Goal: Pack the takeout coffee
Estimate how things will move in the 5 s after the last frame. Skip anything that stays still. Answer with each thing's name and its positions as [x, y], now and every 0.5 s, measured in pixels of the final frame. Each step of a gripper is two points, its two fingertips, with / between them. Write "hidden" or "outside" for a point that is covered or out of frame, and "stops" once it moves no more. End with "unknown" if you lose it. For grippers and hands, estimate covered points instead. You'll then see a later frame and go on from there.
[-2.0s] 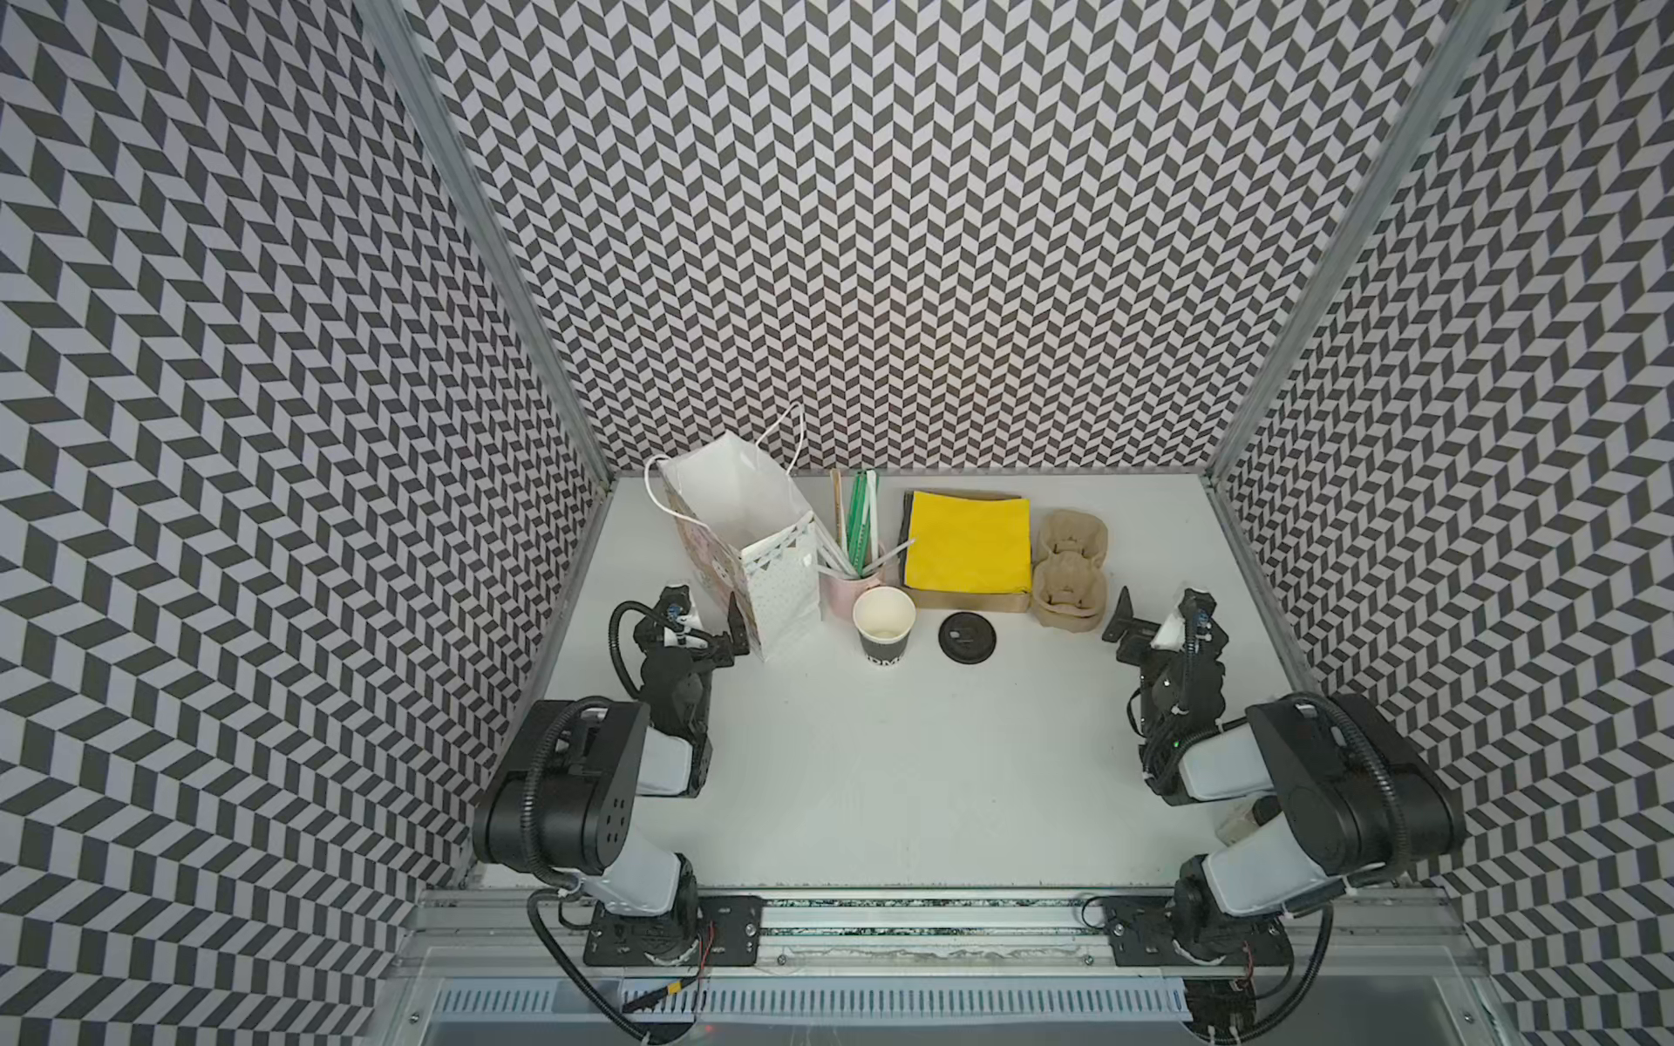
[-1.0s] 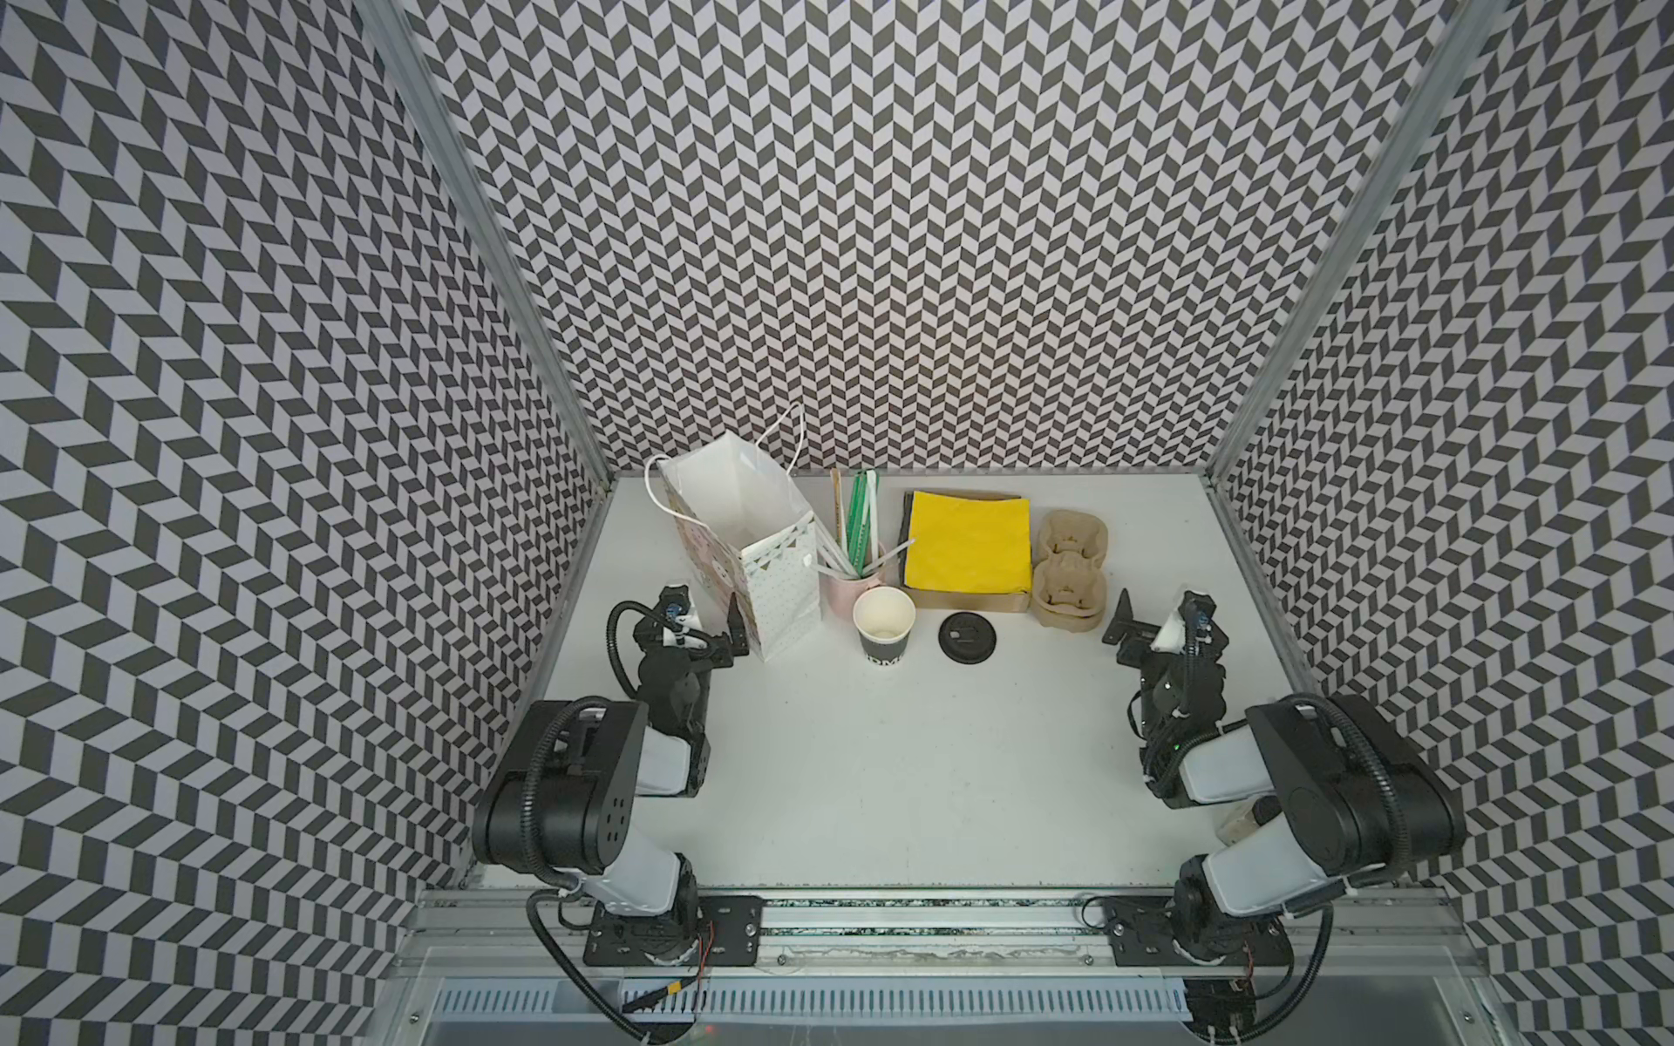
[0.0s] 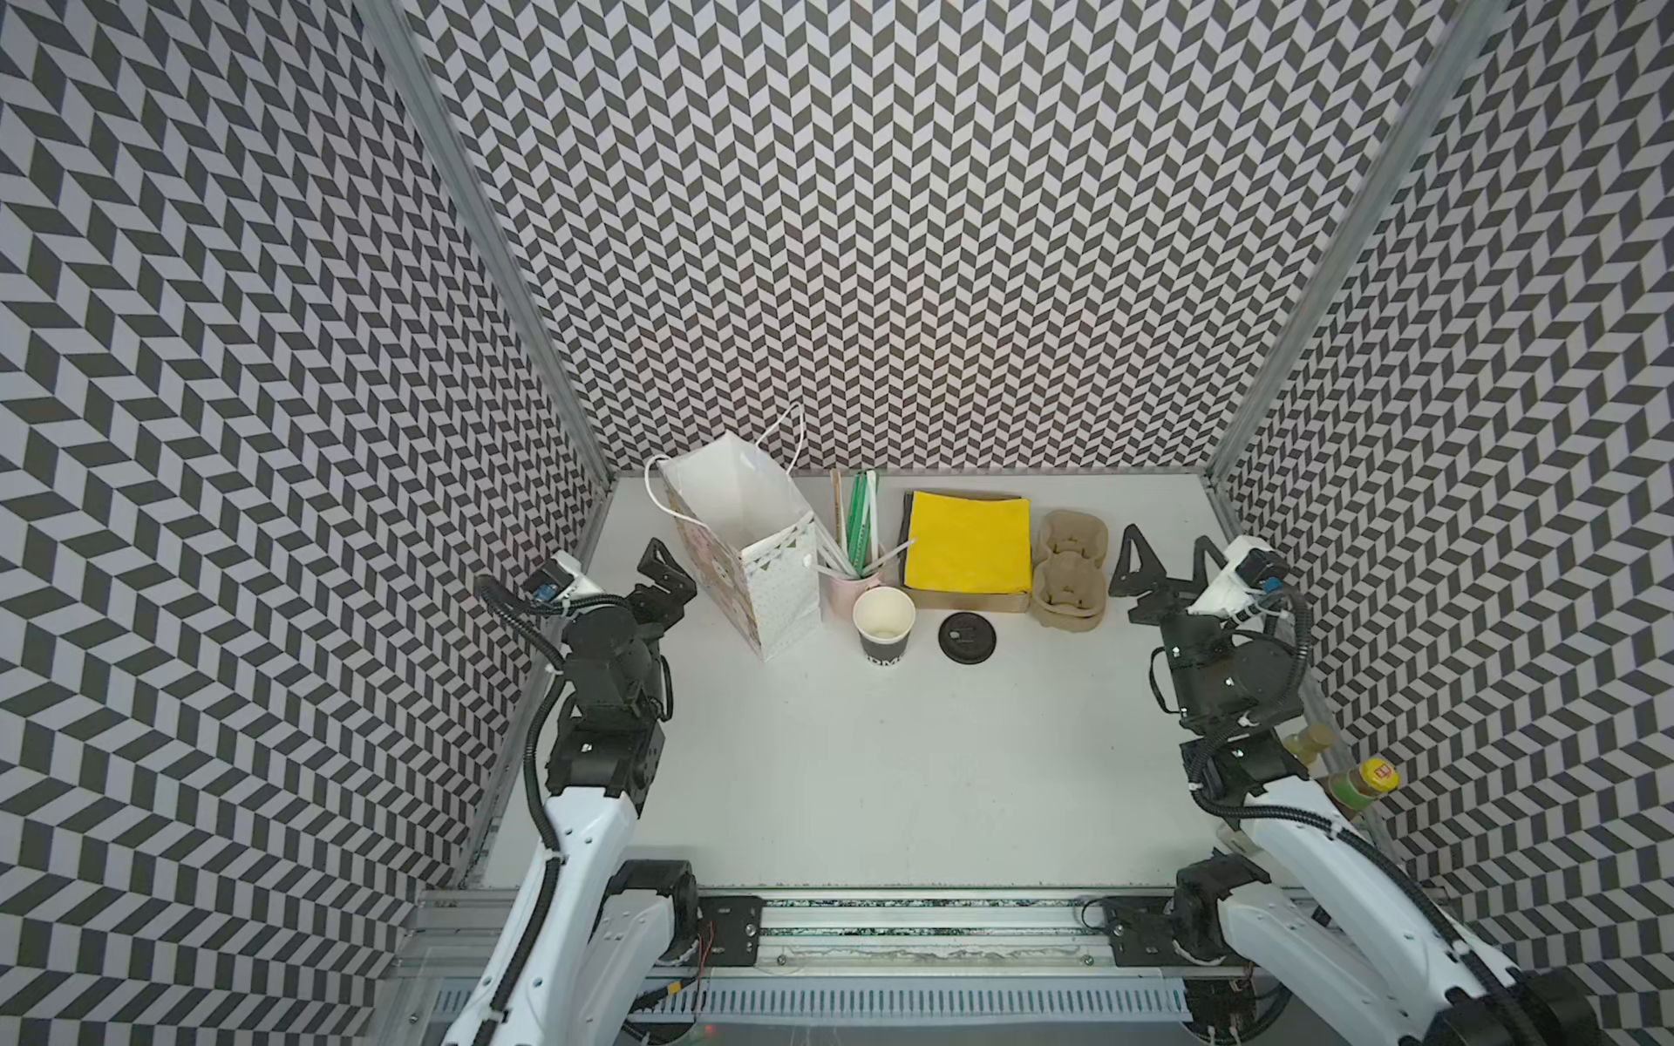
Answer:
paper coffee cup: [884, 625] [884, 625] [884, 625] [884, 625] [884, 625] [884, 625] [883, 631] [879, 633] [880, 697] [886, 707] [892, 718]
left gripper: [568, 554]/[654, 539] [738, 601]/[798, 607] [842, 607]/[863, 628] [866, 604]/[882, 630] [868, 612]/[887, 628] [866, 620]/[882, 628] [866, 628]/[879, 631] [866, 630]/[879, 633] [856, 694]/[872, 694] [865, 706]/[880, 705] [873, 717]/[889, 715]
right gripper: [1130, 526]/[1206, 539] [1020, 560]/[1062, 578] [1002, 604]/[1017, 630] [1004, 599]/[1020, 630] [999, 601]/[1017, 633] [994, 607]/[1015, 635] [987, 616]/[1006, 647] [978, 628]/[997, 656] [959, 638]/[975, 667] [954, 636]/[967, 666] [949, 634]/[960, 665]

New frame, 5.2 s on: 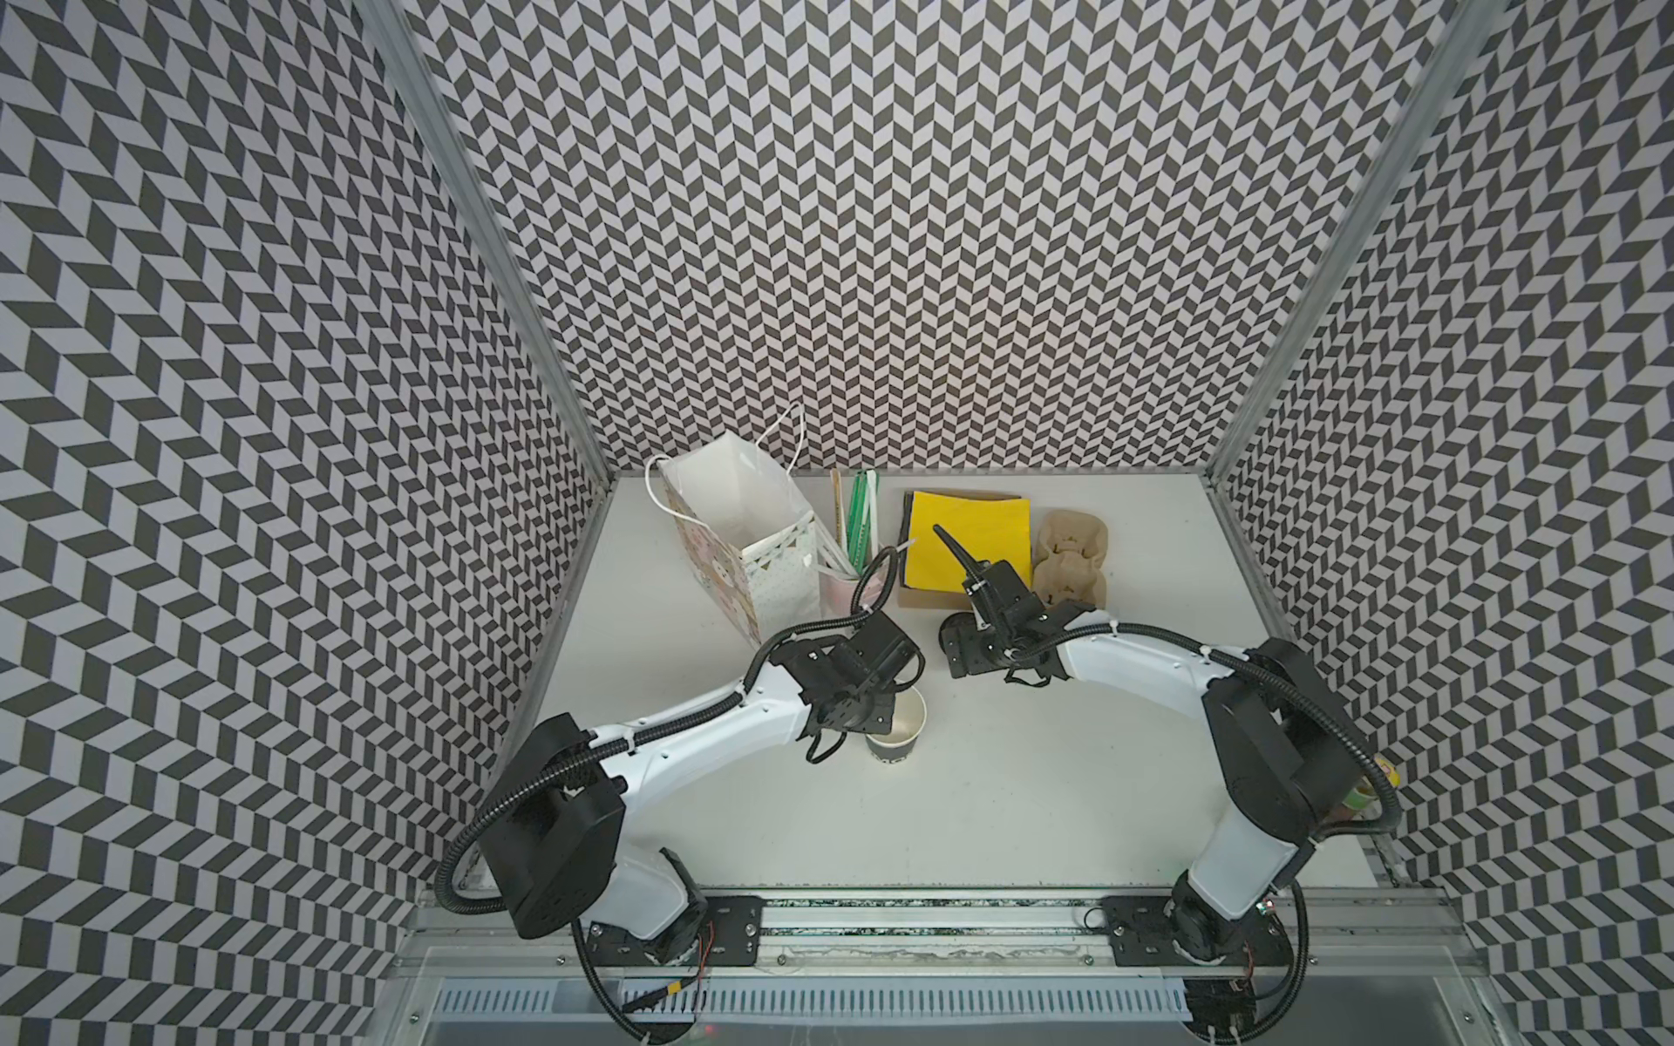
black cup lid: [968, 635] [968, 635] [968, 635] [968, 635] [969, 636] [970, 639] [970, 649] [936, 672] [899, 703] stops
left gripper: [876, 722]/[892, 719] [834, 694]/[867, 688] [782, 662]/[832, 657] [730, 630]/[798, 625] [730, 630]/[799, 628] [730, 630]/[801, 628] [730, 630]/[803, 628] [728, 631]/[802, 628] [724, 632]/[797, 625] stops
right gripper: [947, 633]/[957, 664] [947, 631]/[957, 662] [947, 629]/[956, 659] [947, 628]/[955, 656] [948, 629]/[956, 657] [950, 632]/[959, 661] [955, 643]/[968, 677] [928, 666]/[943, 706] [896, 692]/[912, 738] [879, 697]/[900, 743] [871, 696]/[895, 743]

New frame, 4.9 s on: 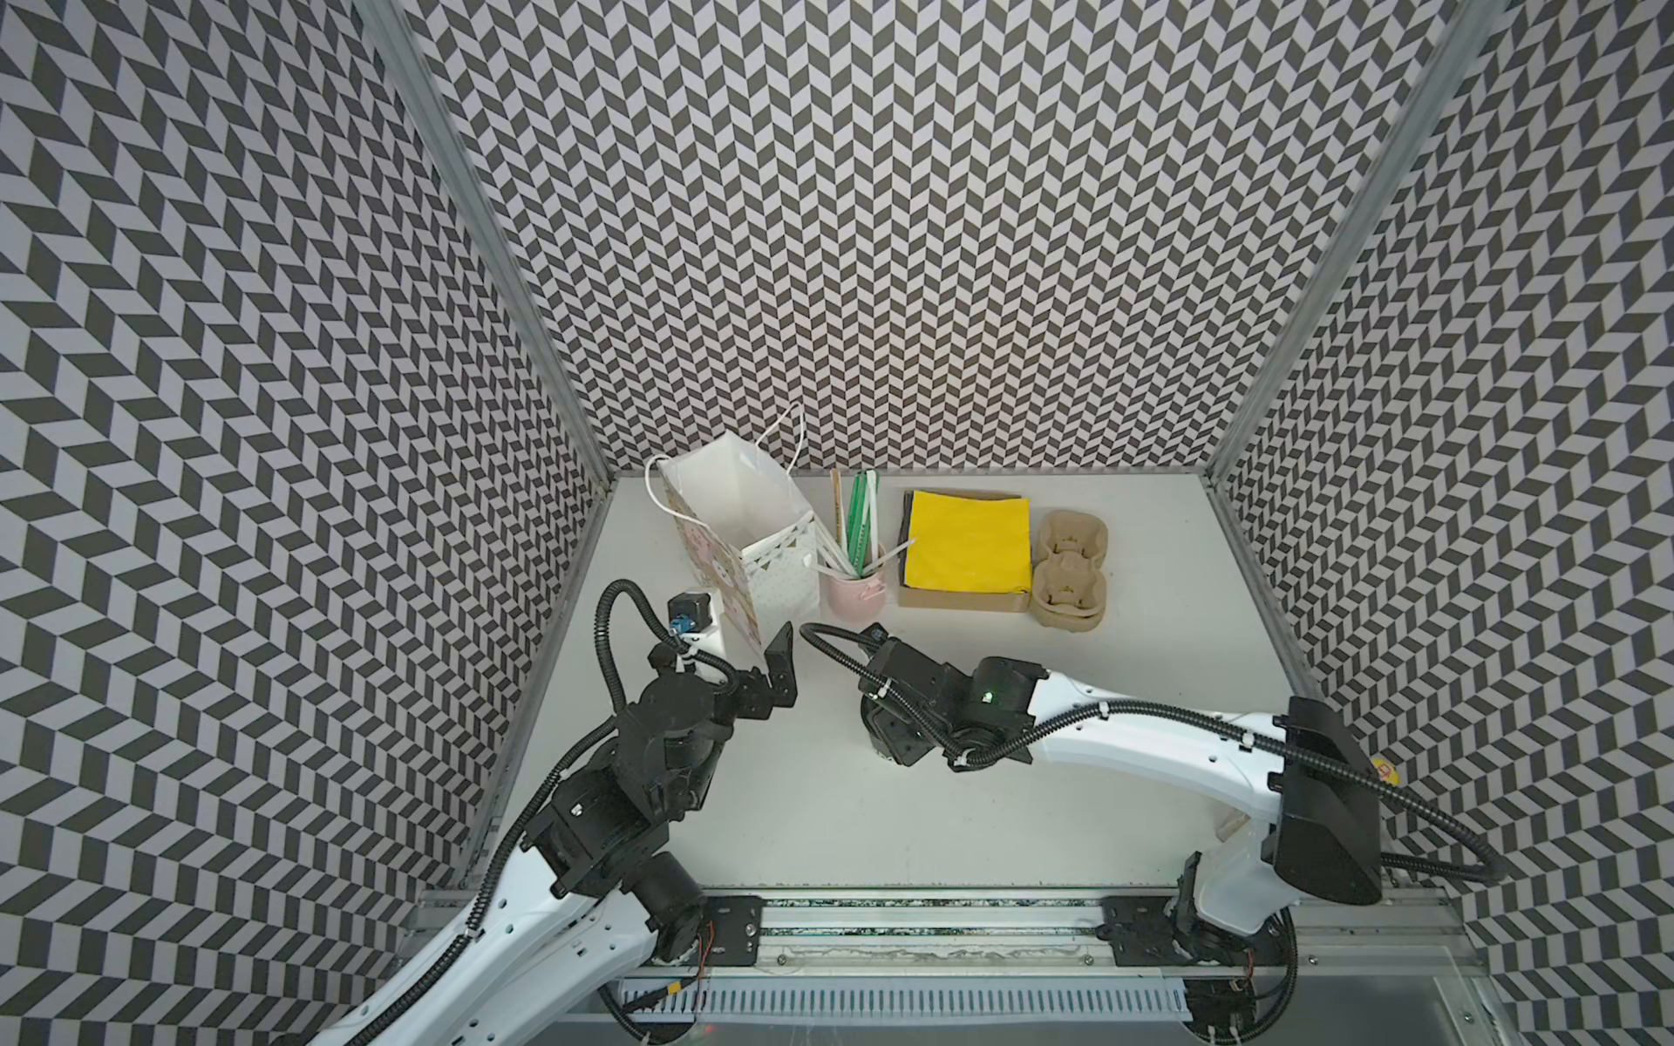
left gripper: [714, 628]/[787, 622] [717, 628]/[790, 625] [782, 643]/[829, 651] [834, 685]/[855, 711] [842, 690]/[861, 724] [834, 675]/[858, 706] [832, 675]/[858, 703] [838, 682]/[863, 710] [839, 685]/[866, 711] [837, 678]/[863, 705] [836, 670]/[857, 700]

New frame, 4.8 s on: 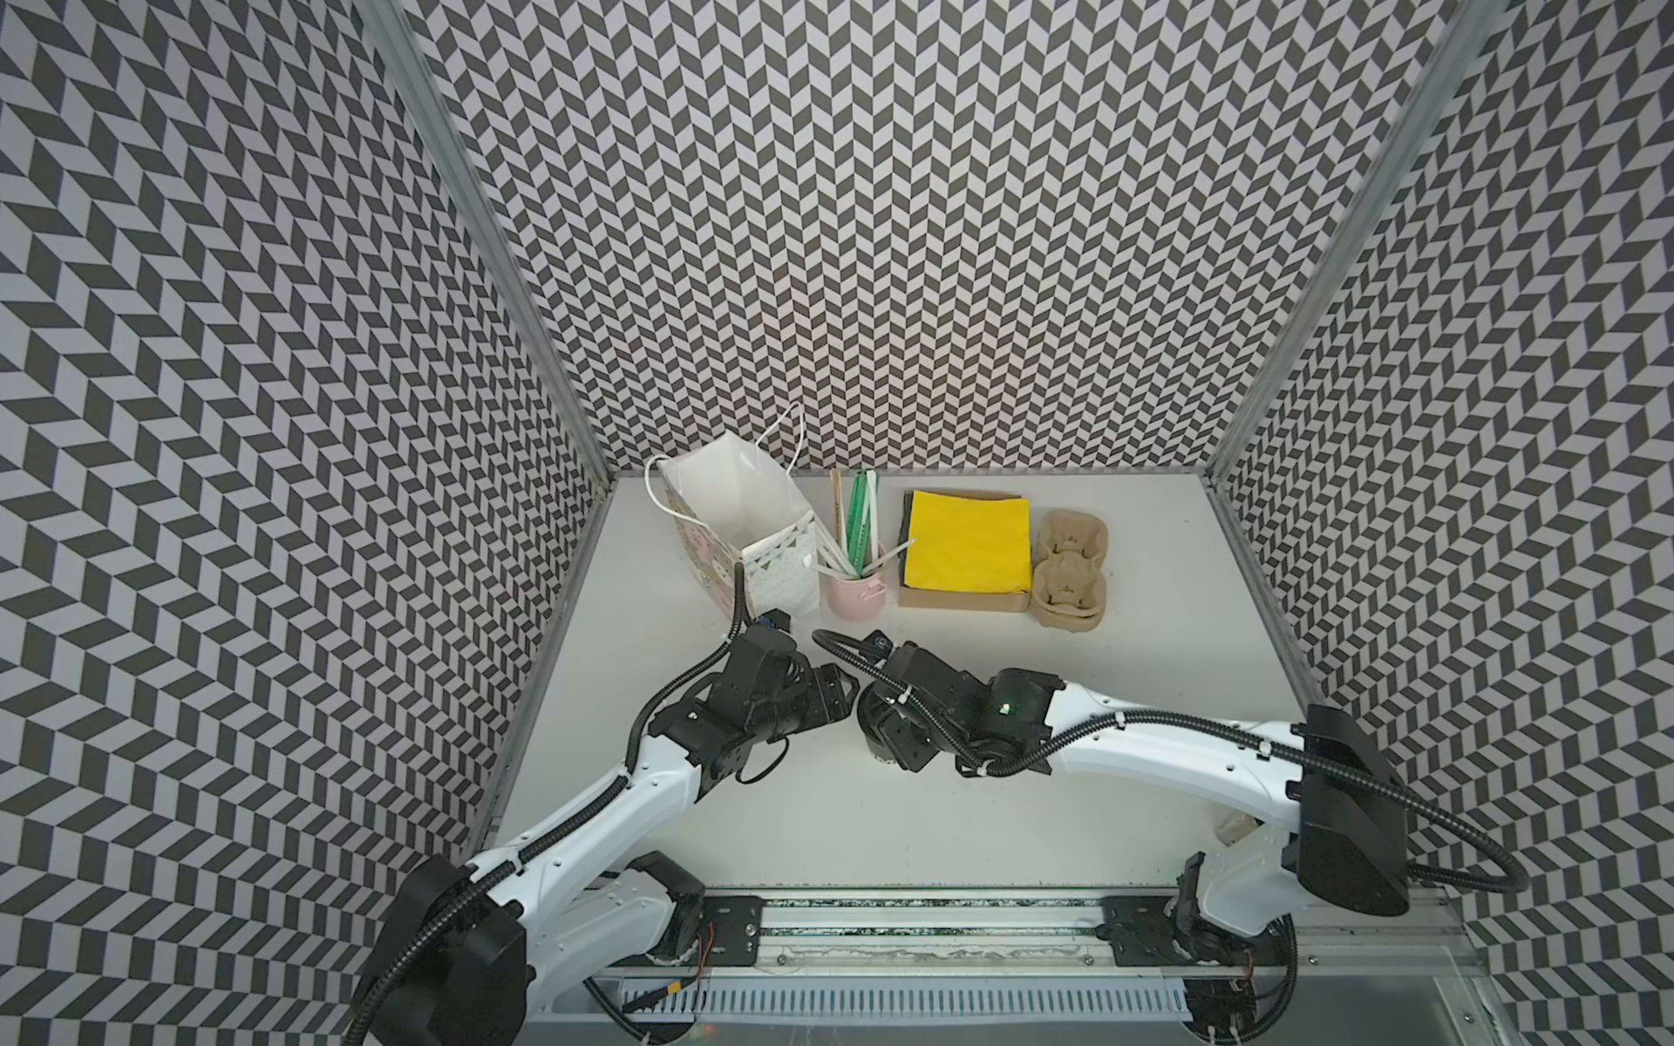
left gripper: [837, 667]/[858, 696] [834, 675]/[855, 706] [829, 686]/[850, 714] [830, 678]/[851, 706] [831, 680]/[855, 706] [836, 680]/[864, 710] [837, 684]/[870, 711] [835, 689]/[869, 713] [837, 695]/[867, 717] [841, 700]/[866, 721] [836, 707]/[857, 730]

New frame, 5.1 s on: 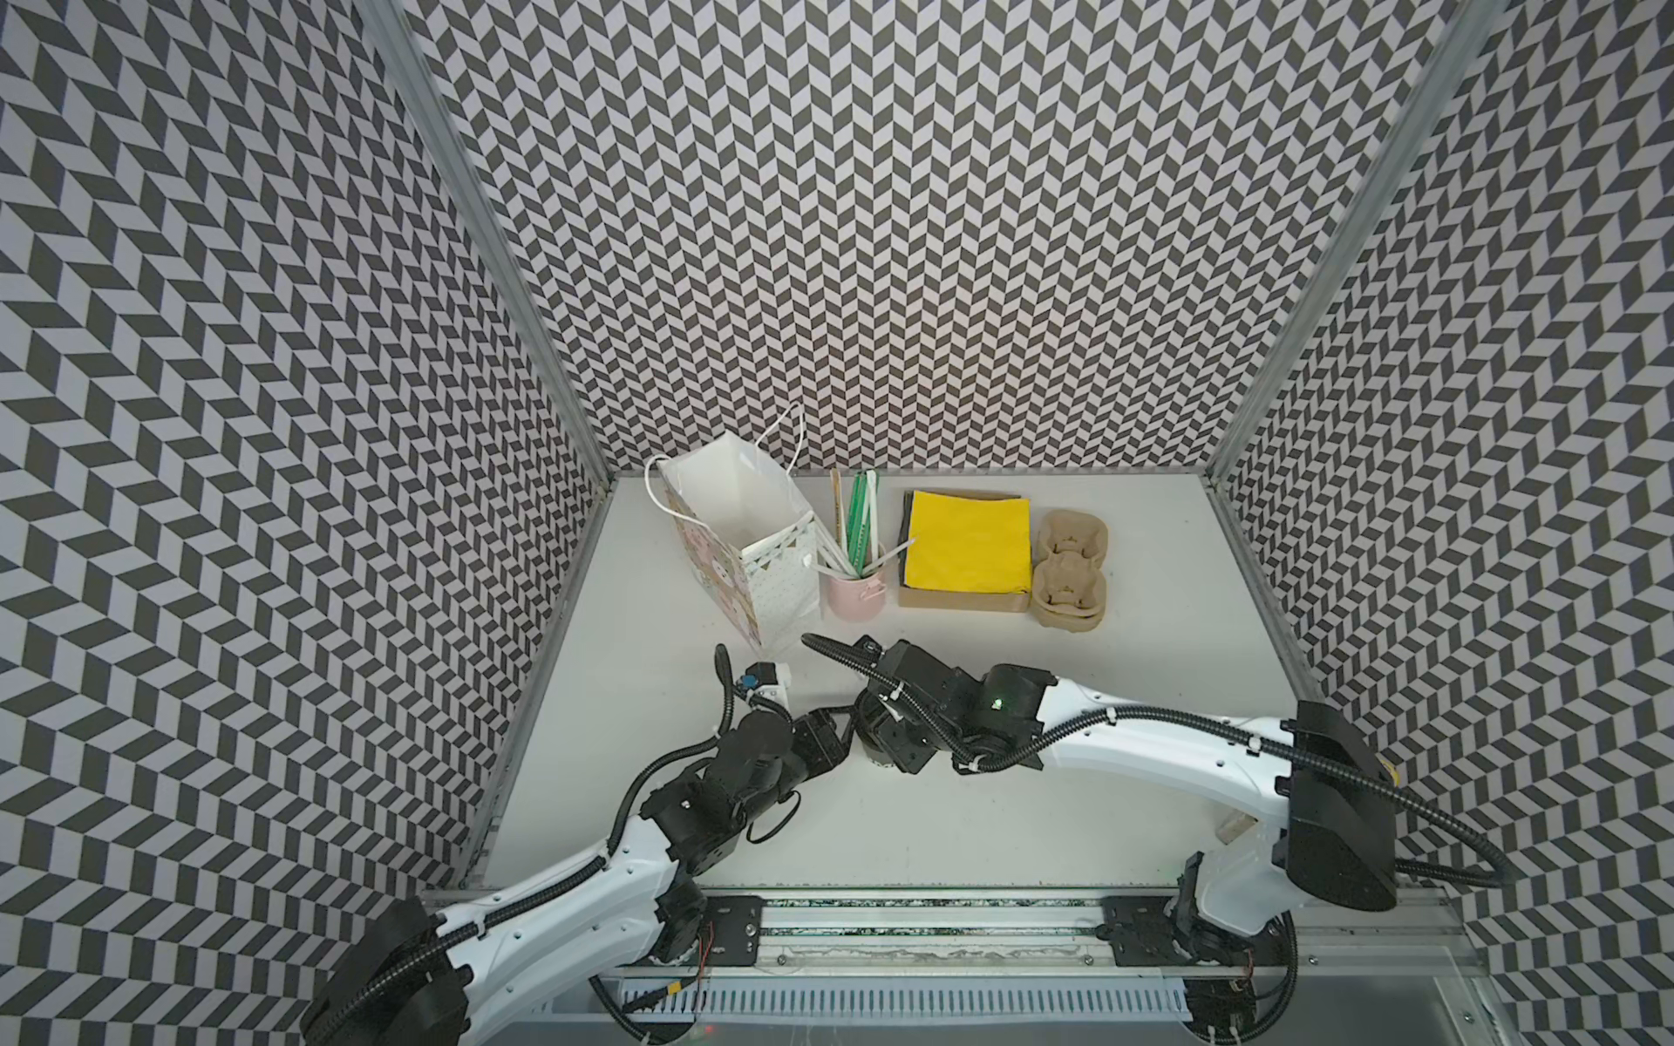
paper coffee cup: [887, 724] [879, 722] [880, 721] [913, 715] [984, 696] [1024, 685] [1064, 674] [1078, 669] stops
black cup lid: [887, 714] [879, 711] [881, 710] [915, 702] [987, 683] [1028, 672] [1069, 661] [1084, 656] stops
left gripper: [834, 709]/[855, 732] [845, 766]/[879, 784] [833, 773]/[865, 794] [824, 733]/[860, 743] [811, 708]/[852, 713] [798, 668]/[838, 672] [785, 628]/[824, 631] [779, 614]/[819, 616] [779, 615]/[821, 617] [761, 615]/[815, 617] [752, 615]/[812, 616]
right gripper: [874, 703]/[897, 751] [866, 701]/[889, 748] [868, 699]/[891, 746] [901, 688]/[924, 735] [968, 667]/[986, 714] [1008, 657]/[1024, 702] [1048, 647]/[1062, 690] [1064, 643]/[1078, 685] [1064, 641]/[1078, 683] [1058, 563]/[1065, 601] [1049, 549]/[1065, 571]

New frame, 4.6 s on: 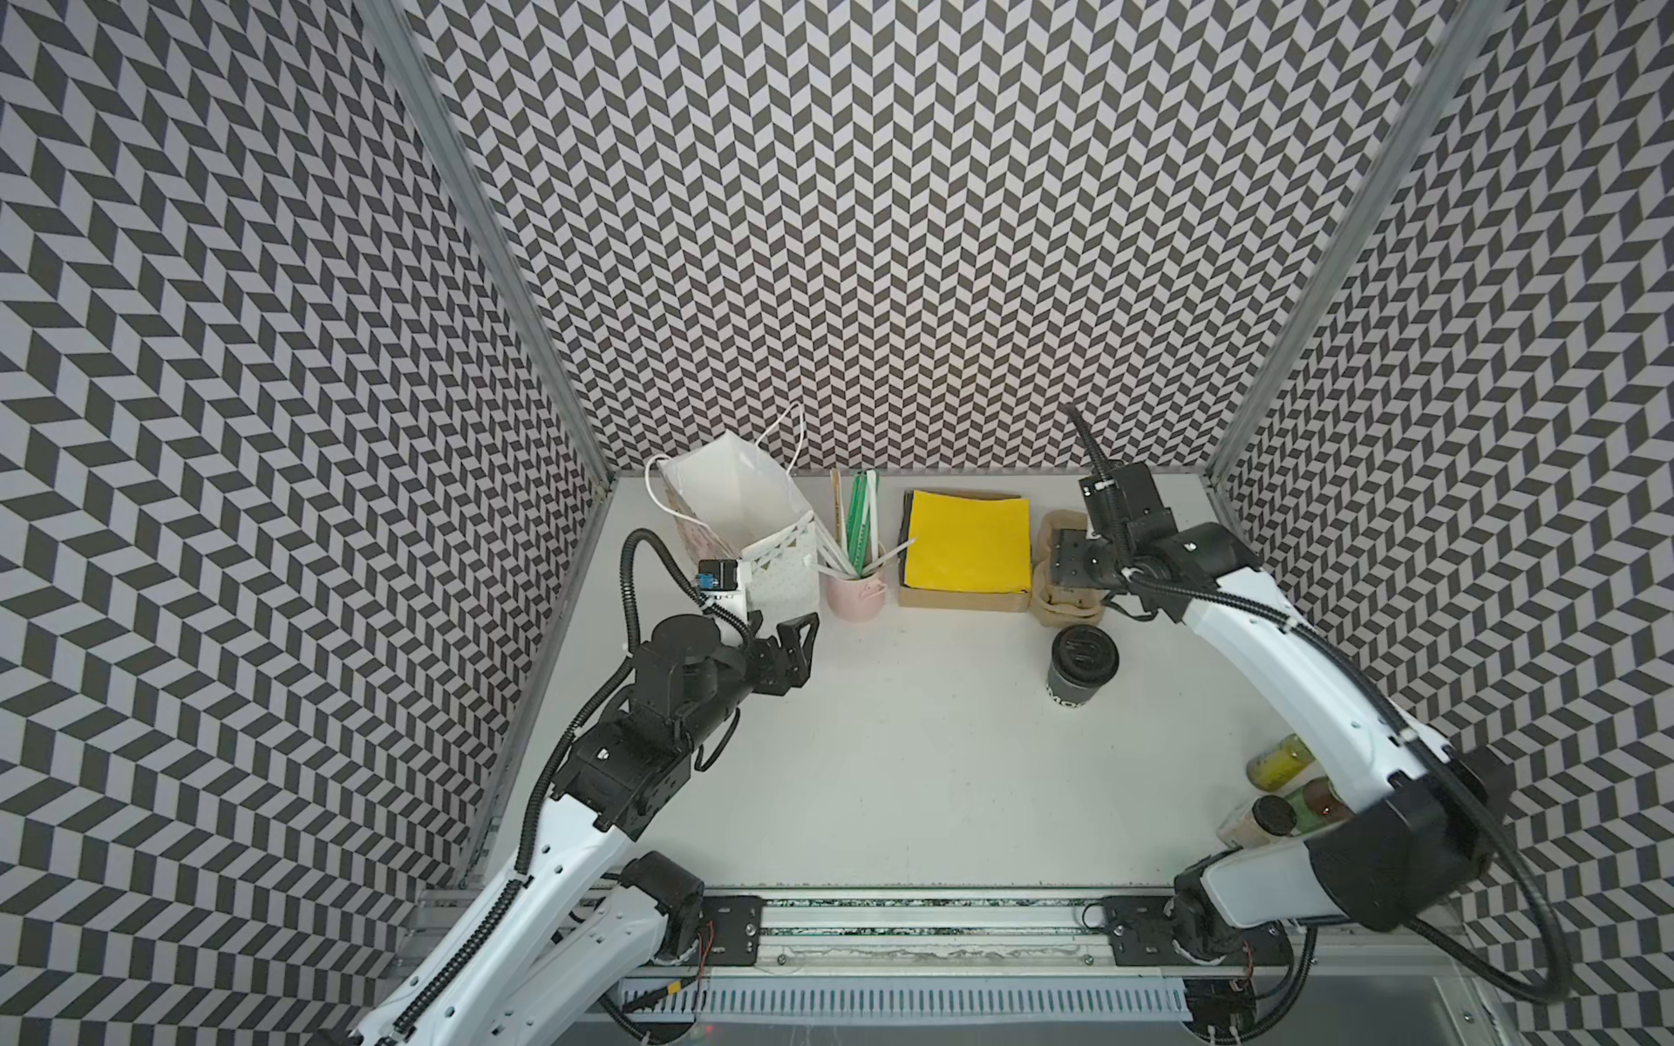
right gripper: [1057, 544]/[1062, 581] [1047, 550]/[1065, 569] [1045, 555]/[1068, 563] [1051, 557]/[1070, 565] [1050, 555]/[1069, 563] [1050, 549]/[1068, 556] [1053, 545]/[1071, 553] [1051, 543]/[1070, 552] [1054, 539]/[1075, 549] [1072, 539]/[1093, 549] [1059, 547]/[1080, 557]

